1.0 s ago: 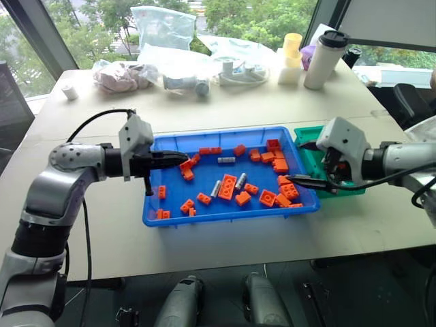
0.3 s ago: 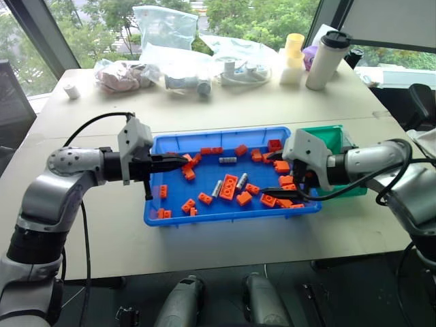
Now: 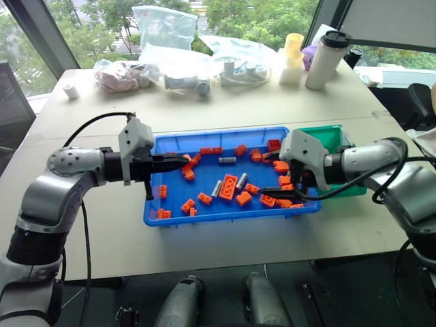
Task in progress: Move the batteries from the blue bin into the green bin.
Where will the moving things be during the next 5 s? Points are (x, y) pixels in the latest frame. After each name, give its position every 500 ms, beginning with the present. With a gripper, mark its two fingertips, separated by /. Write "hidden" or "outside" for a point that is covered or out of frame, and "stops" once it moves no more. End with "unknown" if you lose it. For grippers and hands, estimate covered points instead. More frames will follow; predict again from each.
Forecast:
grey battery: (217, 189) (217, 189) (217, 189) (215, 189) (218, 177) (334, 149) (325, 169) hidden hidden hidden hidden
left gripper: (189, 159)/(189, 161) (188, 158)/(188, 161) (187, 161)/(187, 163) (185, 161)/(185, 163) (186, 160)/(186, 163) (198, 158)/(198, 161) (200, 156)/(200, 159) (193, 156)/(193, 159) (185, 159)/(185, 162) (186, 159)/(186, 162) (193, 159)/(193, 161)
right gripper: (258, 191)/(264, 157) (215, 193)/(222, 161) (214, 202)/(217, 179) (215, 193)/(215, 187) (218, 181)/(219, 174) (325, 157)/(338, 144) (319, 155)/(342, 134) (223, 159)/(236, 134) (218, 171)/(225, 155) (226, 167)/(230, 158) (235, 164)/(245, 149)

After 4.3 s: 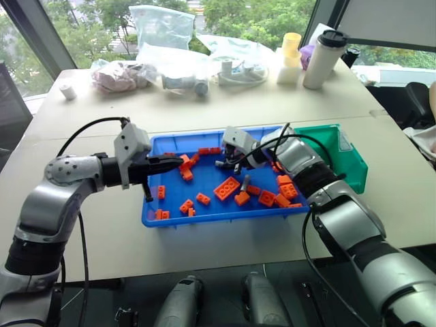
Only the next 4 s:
grey battery: (224, 165) hidden hidden hidden hidden (318, 149) stops
grey battery: (245, 183) (246, 183) (247, 184) (248, 184) (247, 183) (245, 182) (292, 133) (328, 146) (330, 174)
left gripper: (183, 159)/(183, 162) (190, 159)/(190, 162) (197, 158)/(197, 161) (202, 158)/(202, 161) (201, 158)/(201, 161) (199, 157)/(199, 160) (197, 159)/(197, 161) (201, 160)/(201, 163) (203, 161)/(203, 163)
right gripper: (222, 168)/(224, 161) (231, 165)/(239, 153) (241, 163)/(254, 144) (242, 174)/(258, 150) (243, 181)/(250, 161) (244, 187)/(242, 171) (292, 143)/(291, 129) (321, 144)/(332, 122) (321, 161)/(339, 135)

